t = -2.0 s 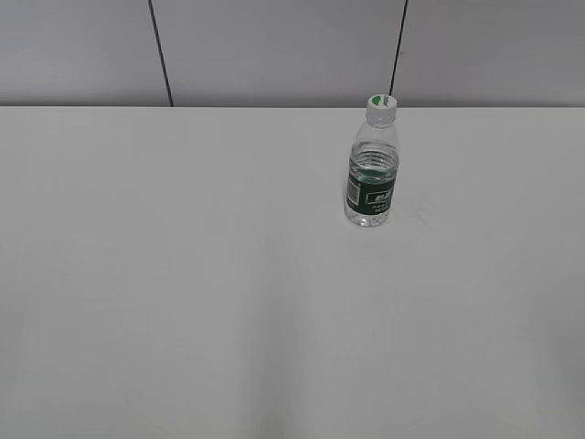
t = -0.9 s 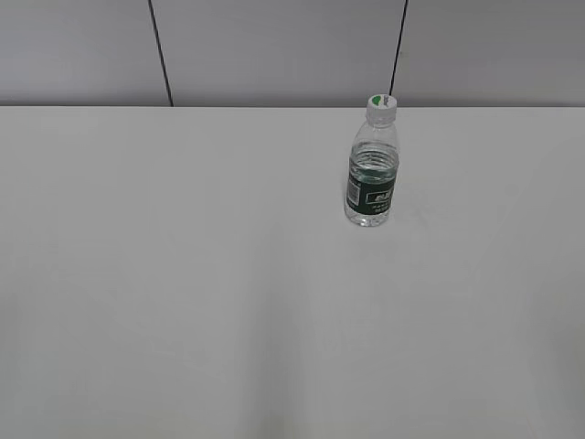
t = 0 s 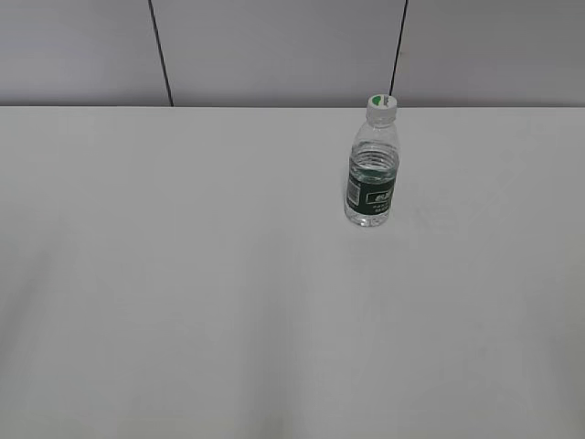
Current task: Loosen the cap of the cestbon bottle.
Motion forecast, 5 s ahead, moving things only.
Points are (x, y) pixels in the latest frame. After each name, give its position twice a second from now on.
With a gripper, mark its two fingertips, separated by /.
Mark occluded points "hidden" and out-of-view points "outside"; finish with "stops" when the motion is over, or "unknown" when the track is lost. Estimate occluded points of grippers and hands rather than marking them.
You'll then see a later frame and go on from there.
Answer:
robot's left gripper: outside outside (74, 129)/(123, 147) (201, 165)/(231, 190) (263, 158)/(282, 185) (298, 164)/(309, 188) (317, 163)/(325, 190) (323, 161)/(335, 187) (339, 160)/(358, 189) (342, 168)/(361, 194) (355, 175)/(376, 203)

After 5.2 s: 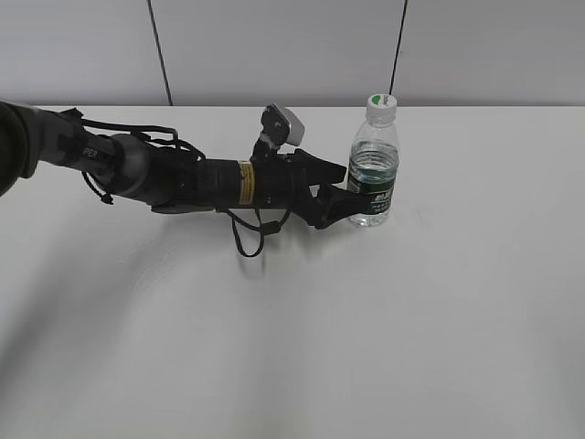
clear water bottle with green label: (373, 166) (373, 166) (373, 166) (374, 166) (376, 169) (380, 175) (390, 202) (415, 232) (423, 244) stops
white and green bottle cap: (381, 105) (381, 105) (381, 105) (381, 105) (383, 106) (385, 109) (399, 135) (432, 166) (441, 180) stops
robot's left gripper: (353, 171)/(375, 197) (361, 174)/(384, 201) (377, 168)/(401, 195) (378, 173)/(402, 198) (380, 175)/(398, 193) (388, 182)/(404, 203) (406, 210)/(412, 238) (434, 243)/(436, 277) (441, 257)/(440, 293) stops
robot's right gripper: outside outside outside outside outside outside outside outside outside outside (576, 195)/outside

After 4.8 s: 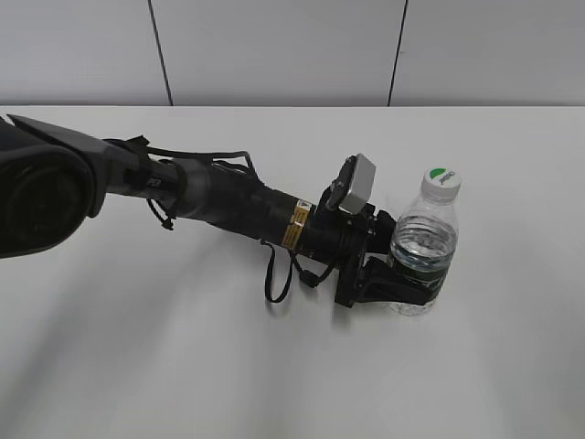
robot's right gripper: outside (516, 123)/(561, 136) (427, 141)/(475, 148) (420, 144)/(465, 142) (409, 163)/(456, 164) (411, 173)/(458, 173) (417, 200)/(464, 199) (419, 199)/(462, 198) (418, 194)/(456, 193) (424, 196)/(450, 194) (433, 204)/(440, 188)

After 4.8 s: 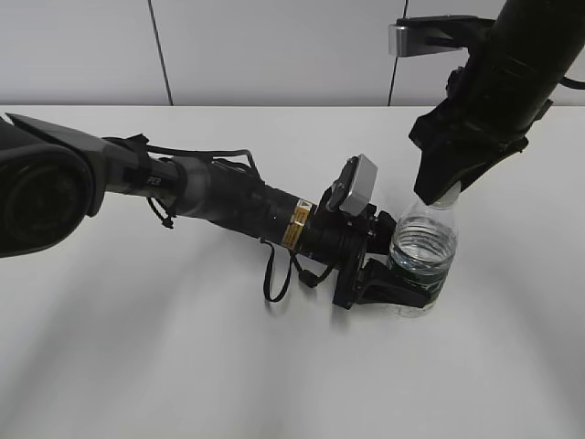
robot's right gripper: (427, 200)/(447, 192) (427, 205)/(436, 188) (409, 173)/(467, 174) (411, 185)/(464, 190) (423, 187)/(451, 188) (439, 197)/(450, 183) (424, 203)/(450, 176) (405, 162)/(461, 171) (417, 192)/(457, 196) (428, 200)/(447, 192) (427, 210)/(437, 186)

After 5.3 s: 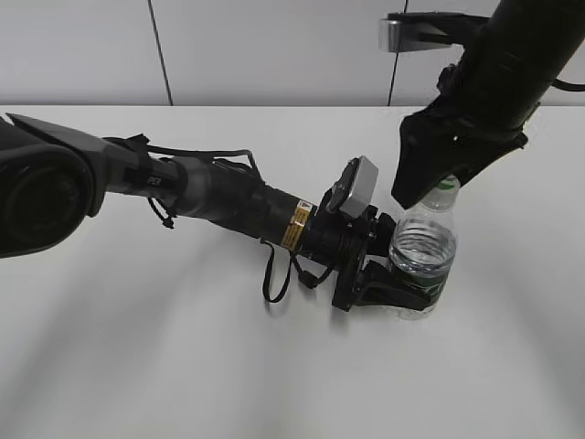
robot's right gripper: (403, 197)/(444, 188) (401, 180)/(458, 189) (421, 187)/(450, 191) (430, 193)/(451, 187) (438, 200)/(448, 181) (426, 189)/(453, 167) (411, 164)/(469, 173) (407, 182)/(458, 190) (423, 188)/(452, 191) (432, 195)/(450, 185) (438, 197)/(447, 182)

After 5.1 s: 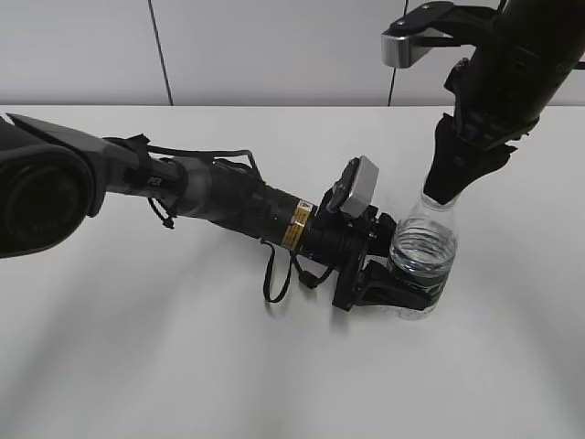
white and green bottle cap: (442, 183) (465, 166) (478, 155) hidden hidden (551, 292) (522, 313) (516, 312) stops
robot's left gripper: (443, 264)/(439, 300) (443, 264)/(439, 300) (443, 264)/(439, 300) (443, 264)/(439, 300) (443, 264)/(439, 300) (443, 264)/(439, 300) (443, 264)/(439, 300) (443, 264)/(439, 300) (441, 263)/(437, 306) (409, 266)/(401, 306) (369, 194)/(365, 222)
robot's right gripper: (439, 195)/(449, 180) (440, 186)/(451, 171) (509, 149)/(532, 136) outside (566, 286)/outside (525, 302)/(552, 306) (505, 318)/(530, 323) (500, 315)/(535, 321) (502, 299)/(539, 306) (503, 291)/(541, 297) (503, 292)/(541, 298)

